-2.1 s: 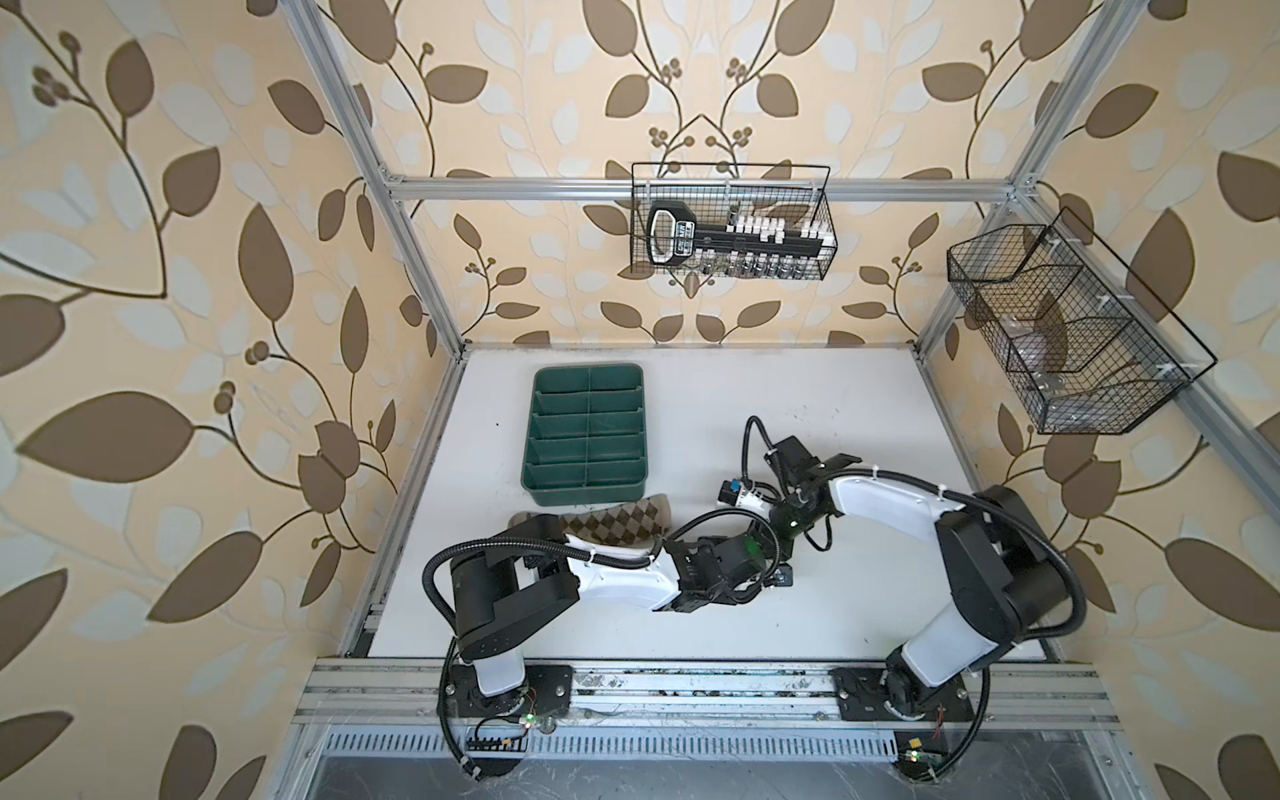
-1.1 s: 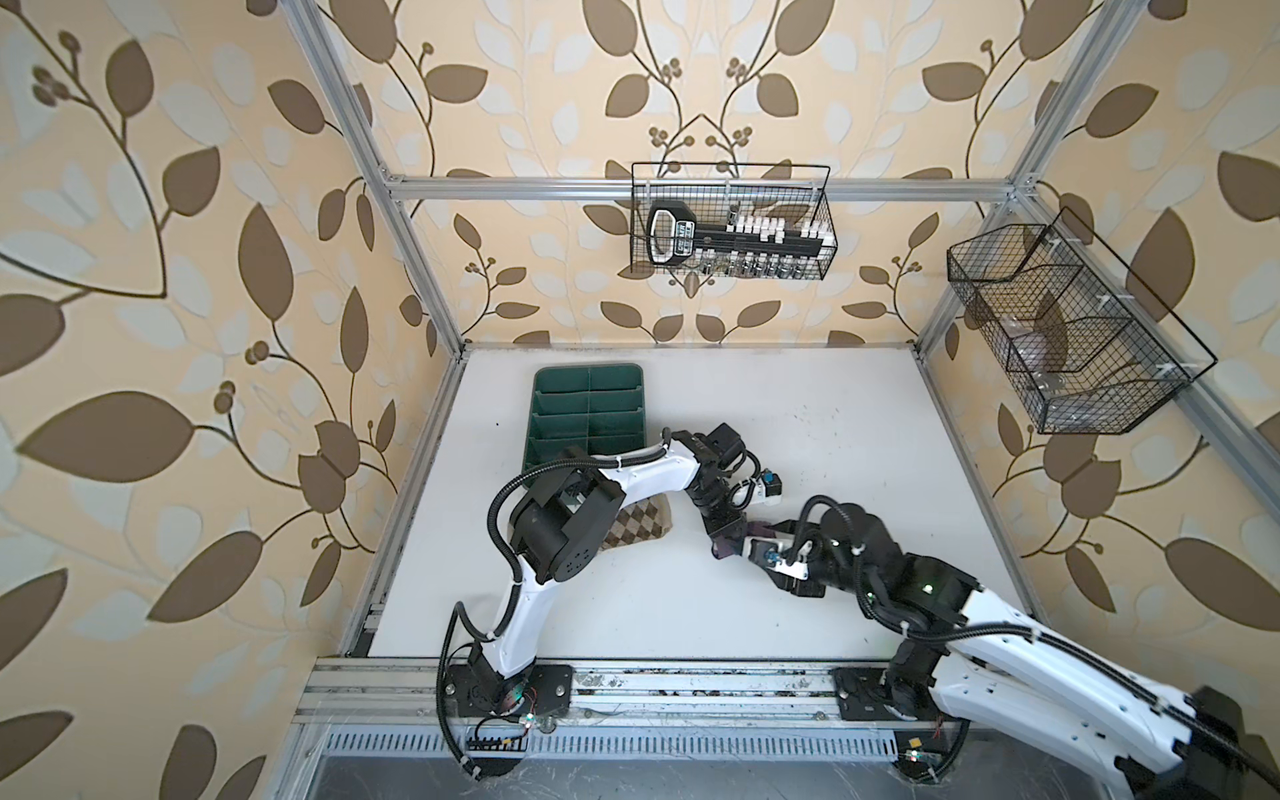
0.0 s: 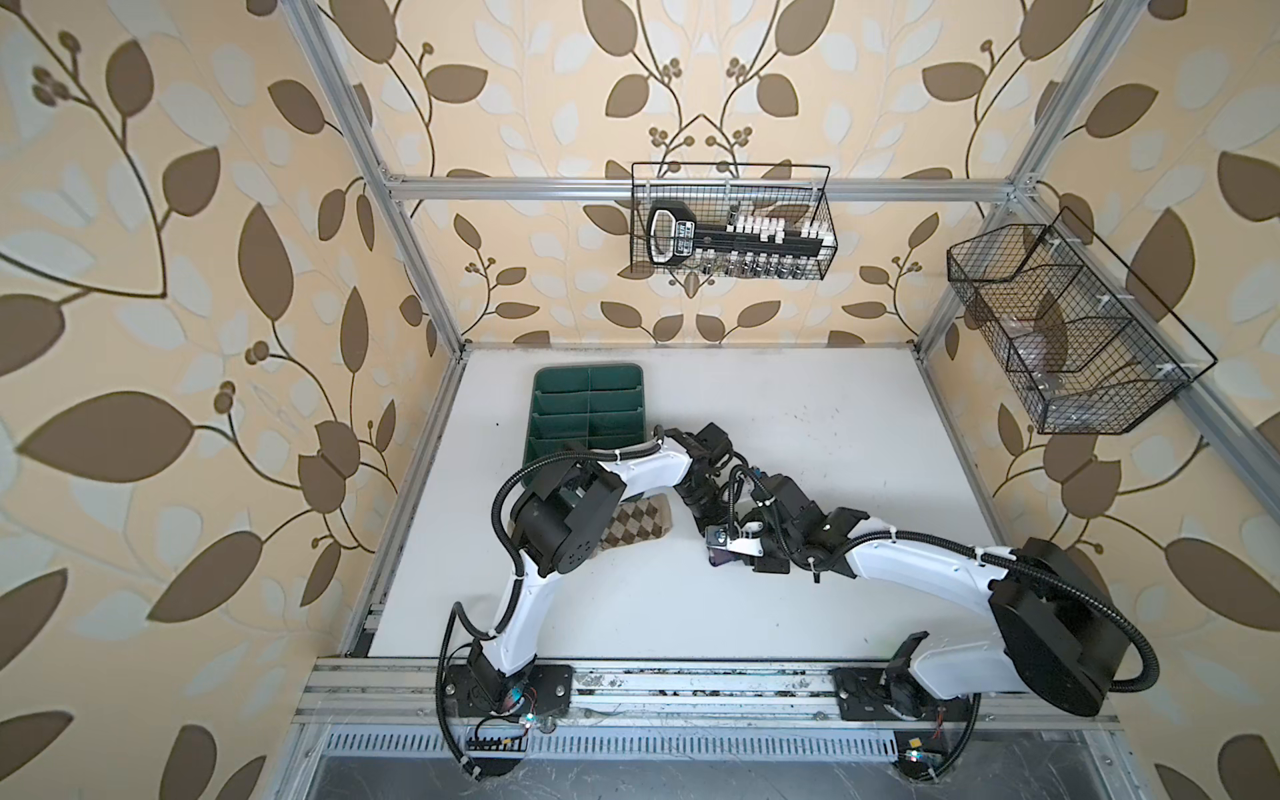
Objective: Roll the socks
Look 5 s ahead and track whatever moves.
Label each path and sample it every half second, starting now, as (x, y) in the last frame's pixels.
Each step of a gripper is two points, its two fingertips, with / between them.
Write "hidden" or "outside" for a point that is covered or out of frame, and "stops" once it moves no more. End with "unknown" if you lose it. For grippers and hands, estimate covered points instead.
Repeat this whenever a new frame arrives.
purple and teal sock: (726, 546) (726, 546) (724, 544) (720, 544) (712, 542) (719, 524) (729, 498) (673, 438) (617, 420) (636, 431) (687, 435)
green divided tray: (586, 432) (586, 432) (586, 432) (586, 432) (586, 432) (586, 432) (586, 432) (586, 432) (586, 432) (607, 433) (661, 437)
robot's left gripper: (737, 546)/(739, 552) (738, 546)/(740, 551) (736, 543)/(739, 549) (723, 527)/(734, 554) (690, 505)/(709, 540) (650, 477)/(682, 522) (580, 438)/(637, 464) (505, 464)/(570, 466) (463, 483)/(531, 474) (478, 478)/(544, 475) (479, 479)/(546, 476)
robot's right gripper: (741, 553)/(741, 532) (746, 553)/(747, 523) (741, 550)/(742, 527) (740, 542)/(740, 538) (732, 544)/(732, 540) (734, 524)/(734, 520) (757, 515)/(758, 512) (688, 438)/(690, 434) (622, 421)/(623, 418) (624, 428)/(624, 424) (702, 428)/(702, 425)

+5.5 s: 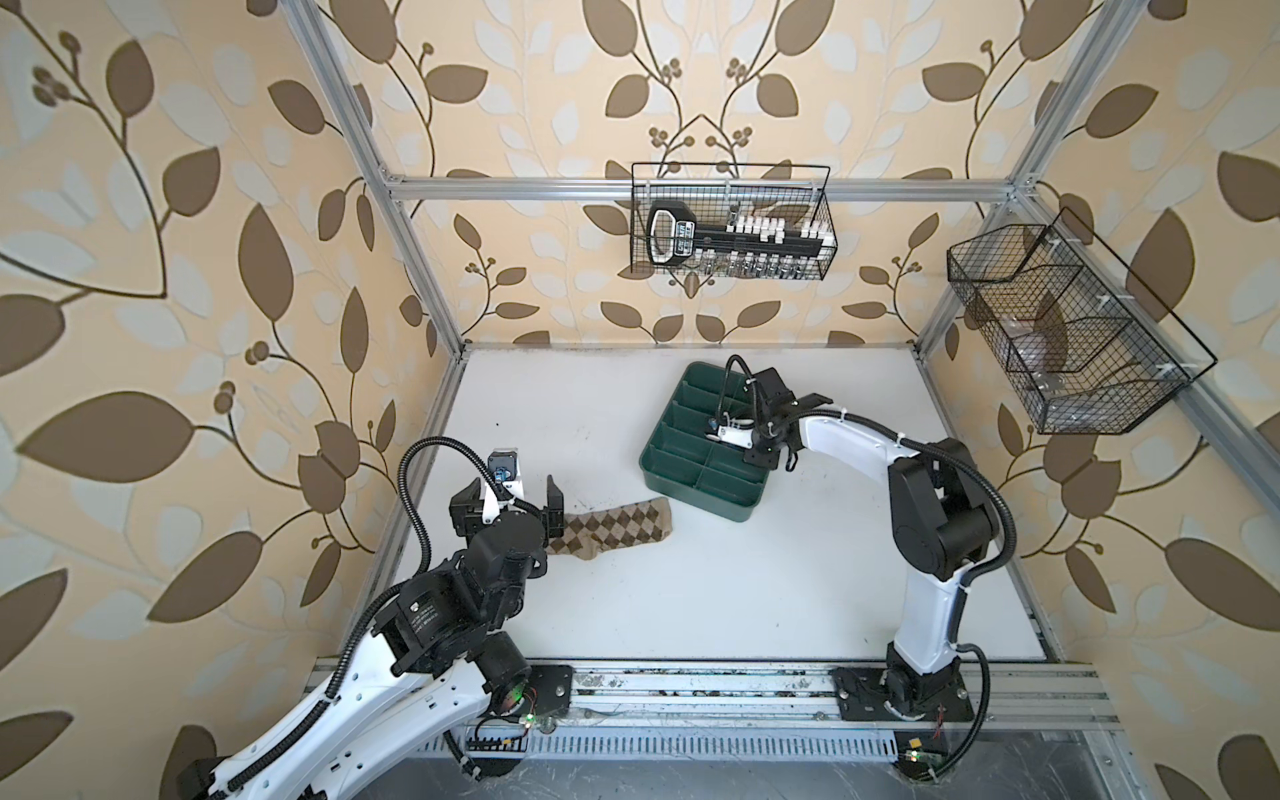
purple and teal sock: (738, 438) (739, 435) (744, 438) (744, 438) (744, 438) (744, 438) (748, 438) (786, 450) (829, 483) (842, 500) (842, 500)
green divided tray: (714, 440) (712, 436) (714, 436) (714, 436) (714, 436) (714, 436) (718, 436) (755, 449) (800, 484) (814, 502) (814, 502)
robot's left gripper: (482, 481)/(548, 479) (486, 480)/(552, 480) (488, 480)/(553, 480) (505, 483)/(568, 482) (601, 466)/(656, 477) (622, 418)/(665, 425) (643, 433)/(662, 437) (687, 445)/(689, 445) (745, 508)/(747, 508) (727, 506)/(760, 511) (661, 454)/(717, 458)
robot's right gripper: (748, 450)/(749, 447) (740, 445)/(744, 429) (736, 438)/(745, 408) (763, 406)/(798, 372) (806, 439)/(831, 440) (810, 492)/(829, 493) (799, 504)/(812, 503) (798, 510)/(807, 509) (847, 498)/(858, 499) (839, 504)/(854, 507) (808, 516)/(824, 513)

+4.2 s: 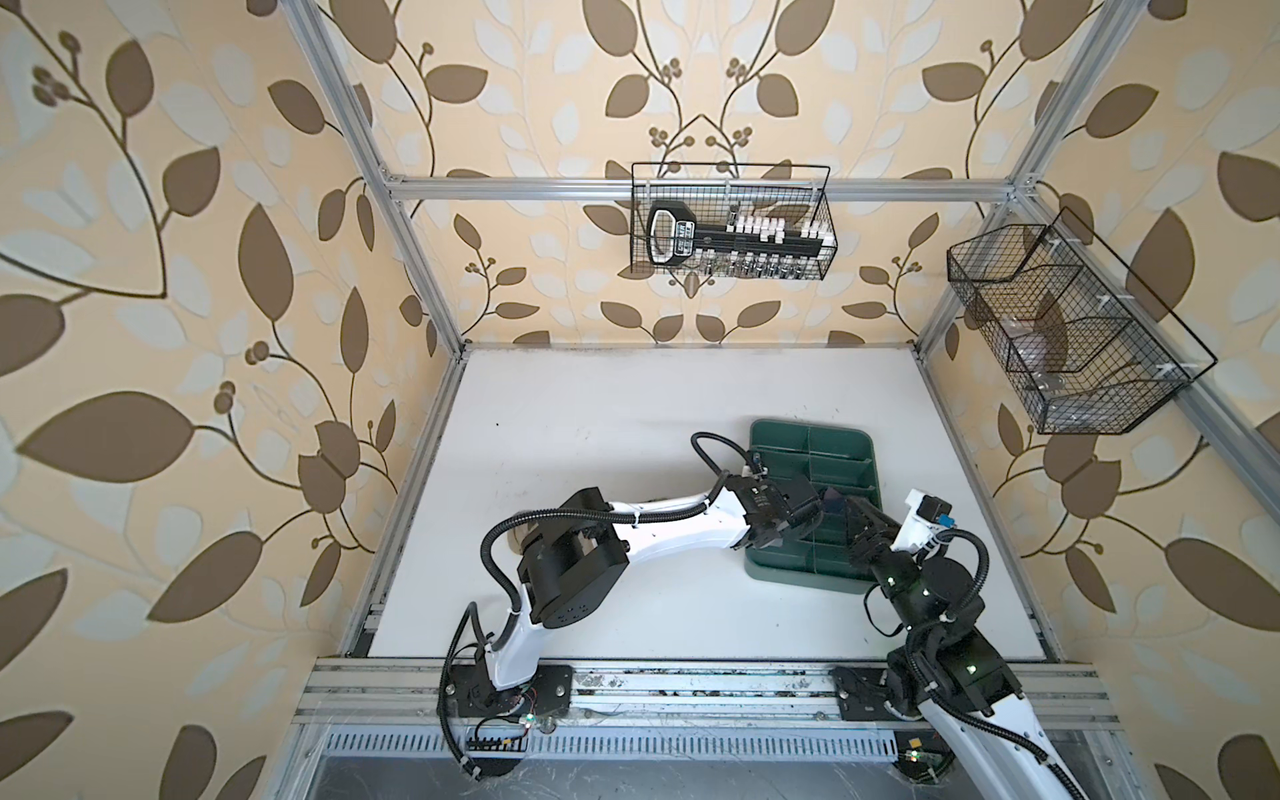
brown argyle sock: (594, 528) hidden (594, 528) (594, 528) (594, 528) (594, 528) (603, 538) (612, 548) (620, 543) (629, 534) (639, 522)
robot's left gripper: (745, 518)/(748, 518) (717, 475)/(763, 484) (587, 482)/(640, 472) (531, 526)/(579, 496) (518, 554)/(564, 517) (508, 559)/(552, 521) (513, 567)/(553, 526) (522, 566)/(560, 527) (547, 551)/(583, 514) (578, 503)/(612, 470) (632, 456)/(666, 428)
robot's right gripper: (846, 500)/(858, 502) (830, 507)/(846, 508) (796, 502)/(811, 496) (683, 504)/(712, 485) (618, 526)/(640, 492) (618, 499)/(639, 472) (623, 516)/(644, 490) (642, 539)/(668, 515) (640, 536)/(668, 515) (654, 539)/(682, 522) (651, 554)/(675, 539)

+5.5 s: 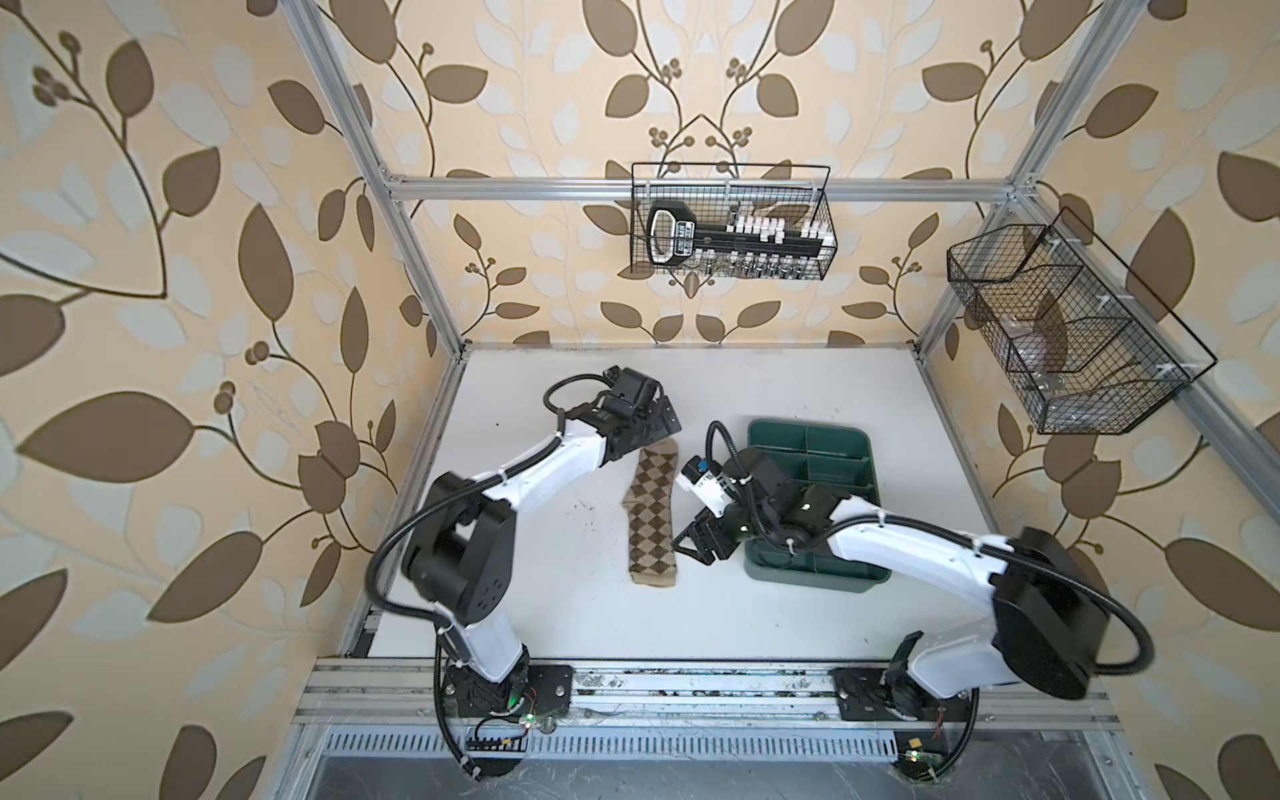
robot's left gripper: (627, 436)/(670, 417) (547, 467)/(601, 469) (527, 498)/(583, 506) (532, 496)/(586, 506) (575, 477)/(610, 517) (647, 554)/(646, 600) (654, 552)/(655, 591) (658, 564)/(658, 566) (651, 550)/(651, 552) (655, 557)/(656, 559) (656, 563)/(656, 564)
robot's right gripper: (674, 545)/(697, 522) (708, 588)/(717, 549) (680, 598)/(676, 564) (665, 588)/(665, 583) (665, 574)/(665, 571) (674, 571)/(674, 568) (674, 572)/(674, 569) (675, 570)/(675, 566) (699, 498)/(708, 477) (698, 537)/(704, 507) (681, 584)/(678, 549)

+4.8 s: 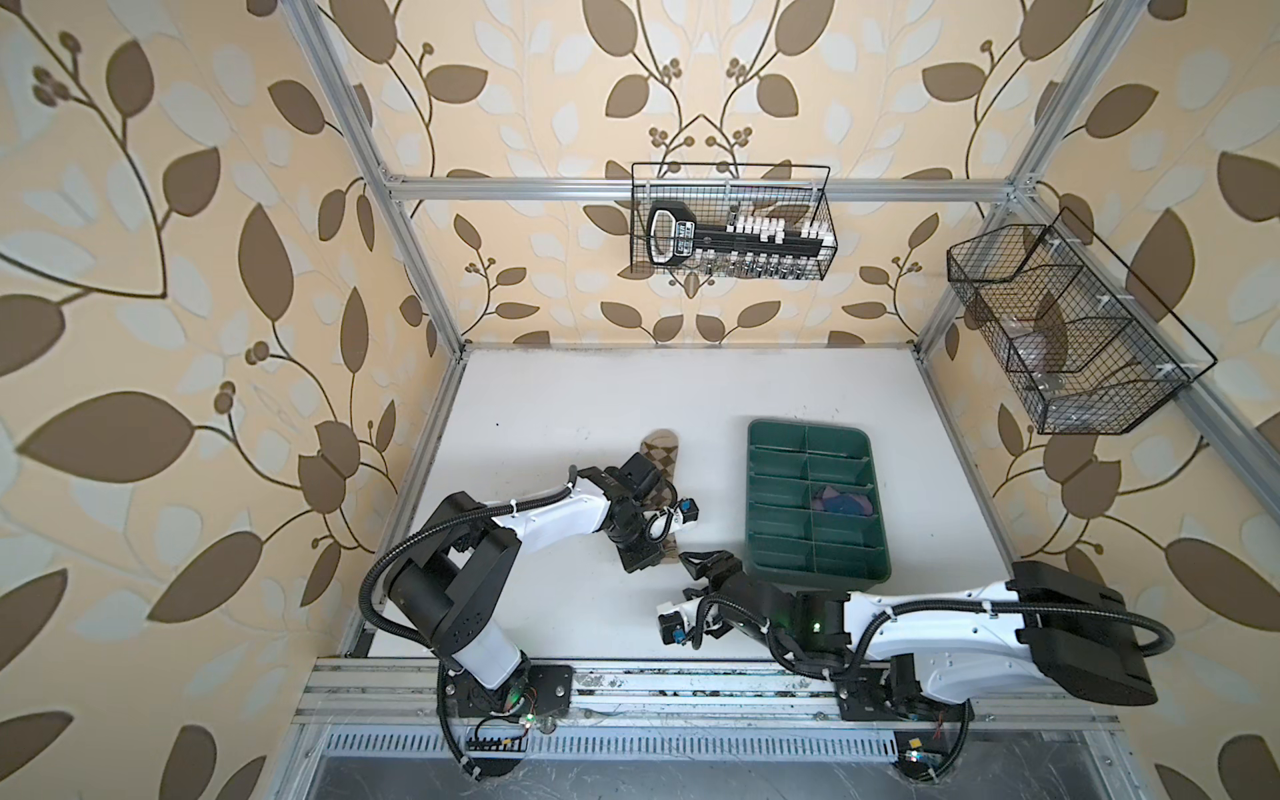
robot's left gripper: (656, 561)/(656, 562) (656, 562)/(656, 564) (656, 558)/(657, 559) (651, 527)/(662, 550) (571, 457)/(597, 475) (595, 511)/(603, 542) (641, 574)/(639, 605) (651, 560)/(652, 582) (659, 571)/(659, 575) stops
robot's right gripper: (686, 589)/(682, 555) (673, 570)/(671, 536) (664, 559)/(663, 549) (672, 575)/(671, 573) (671, 582)/(670, 581) (664, 572)/(664, 571) (663, 568)/(663, 567) (663, 569)/(663, 568) (679, 566)/(681, 550) (728, 493)/(745, 464) (693, 616)/(688, 582)

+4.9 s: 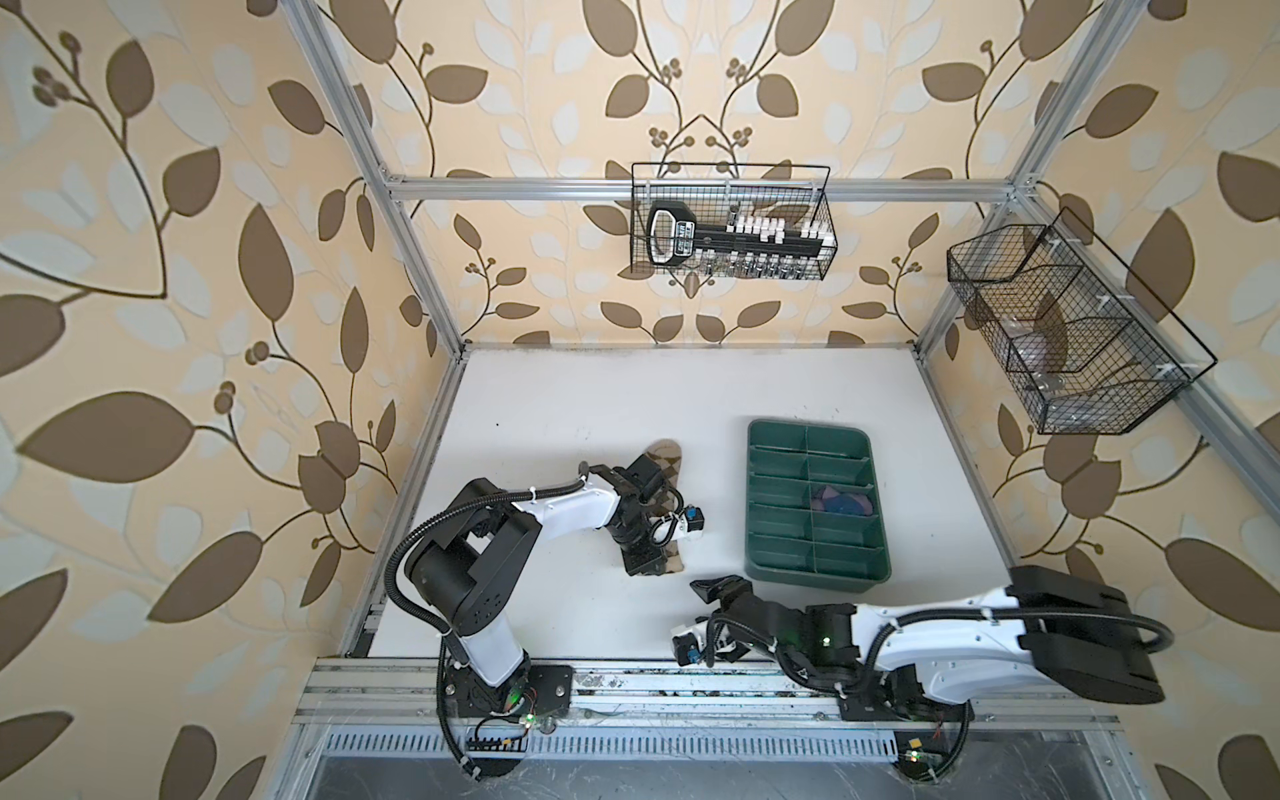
robot's left gripper: (660, 570)/(661, 573) (660, 569)/(661, 572) (659, 564)/(660, 567) (660, 565)/(660, 567) (660, 564)/(660, 567) (650, 546)/(656, 566) (561, 464)/(598, 494) (582, 494)/(601, 538) (640, 571)/(636, 613) (652, 578)/(652, 581) (648, 572)/(648, 573)
robot's right gripper: (698, 617)/(694, 583) (668, 590)/(667, 561) (668, 575)/(669, 555) (686, 574)/(687, 544) (668, 564)/(668, 556) (672, 568)/(672, 566) (678, 587)/(677, 585) (672, 581)/(672, 580) (669, 577)/(669, 576) (673, 576)/(673, 572) (711, 510)/(718, 493)

